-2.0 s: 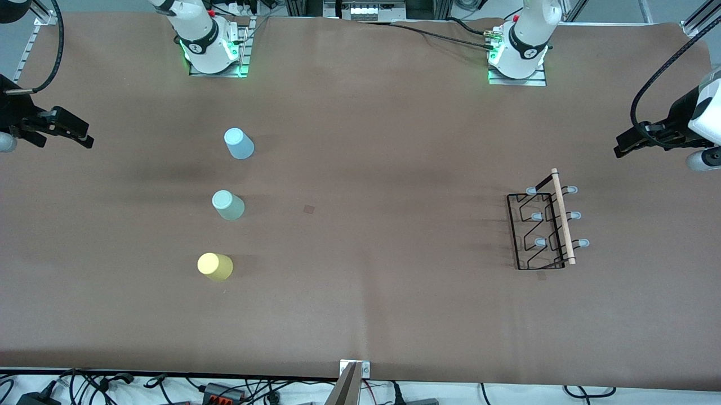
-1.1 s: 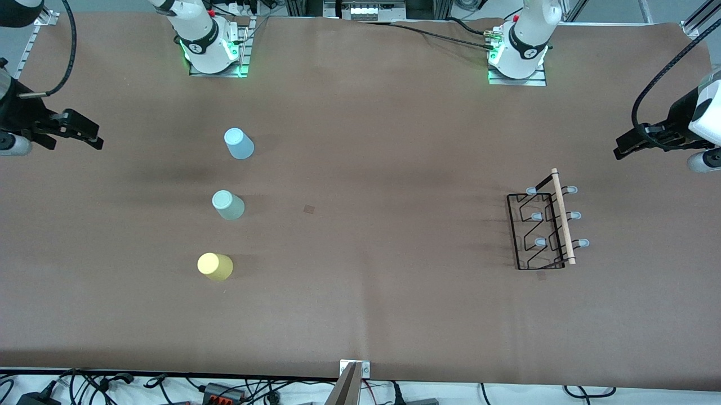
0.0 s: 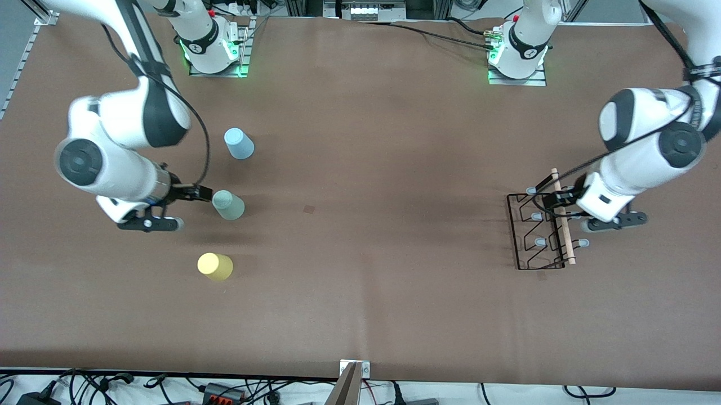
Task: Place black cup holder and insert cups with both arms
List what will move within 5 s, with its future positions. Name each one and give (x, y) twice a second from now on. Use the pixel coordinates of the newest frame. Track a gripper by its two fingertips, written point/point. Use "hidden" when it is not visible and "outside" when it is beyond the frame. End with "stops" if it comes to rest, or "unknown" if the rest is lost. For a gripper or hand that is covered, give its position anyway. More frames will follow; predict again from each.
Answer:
black wire cup holder with wooden handle: (545, 225) (545, 225) (543, 226) (501, 222) (447, 217) (393, 213) (374, 211) (364, 210) stops
pale green cup: (228, 205) (228, 205) (228, 205) (221, 207) (212, 209) (204, 212) (203, 213) (206, 213) (254, 198) (314, 180) (337, 181)
robot's left gripper: (546, 207)/(578, 202) (542, 204)/(565, 201) (550, 207)/(556, 207) (527, 204)/(533, 204) (446, 188)/(451, 188) (385, 185)/(391, 185) (360, 190)/(366, 190) (359, 198)/(384, 199) (479, 206)/(515, 194) (601, 185)/(640, 168) (590, 180)/(632, 170)
robot's right gripper: (173, 197)/(207, 199) (199, 203)/(228, 210) (205, 200)/(233, 208) (213, 198)/(240, 206) (216, 202)/(235, 207) (186, 204)/(207, 210) (184, 204)/(204, 211) (186, 204)/(207, 210) (240, 192)/(262, 199) (302, 166)/(323, 174) (325, 168)/(345, 178)

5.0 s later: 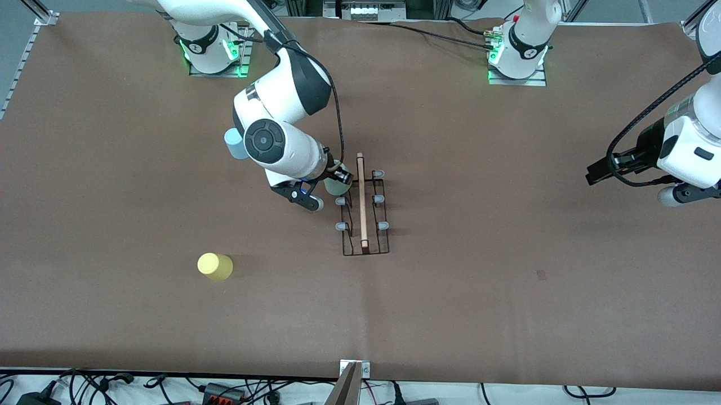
yellow cup: (215, 267) (215, 267) (215, 267) (215, 267) (215, 267) (215, 267) (220, 262) (230, 252) (284, 243) (330, 237) (340, 230)
robot's left gripper: (590, 180)/(632, 170) (589, 173)/(631, 167) (591, 163)/(634, 157) (597, 163)/(639, 157) (596, 164)/(639, 157) (596, 161)/(637, 154) (600, 167)/(641, 158) (602, 168)/(643, 158) stops
robot's right gripper: (325, 168)/(345, 178) (326, 169)/(350, 182) (288, 194)/(313, 216) (208, 244)/(235, 261) (188, 259)/(219, 266) (190, 267)/(221, 269) (196, 265)/(220, 267) (193, 253)/(217, 253) (274, 236)/(299, 240) (316, 229)/(340, 234) (325, 223)/(349, 228)

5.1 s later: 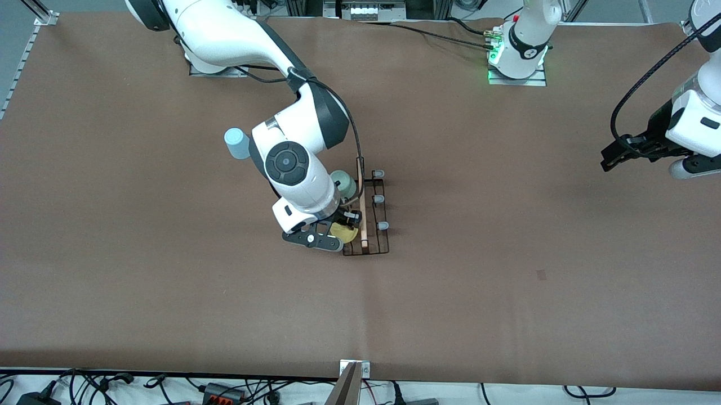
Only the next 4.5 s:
robot's right gripper: (328, 223)/(350, 227) (325, 221)/(353, 227) (292, 220)/(326, 229) (178, 232)/(214, 239) (83, 222)/(123, 229) (26, 195)/(70, 198) (53, 167)/(94, 170) (51, 159)/(92, 161) stops

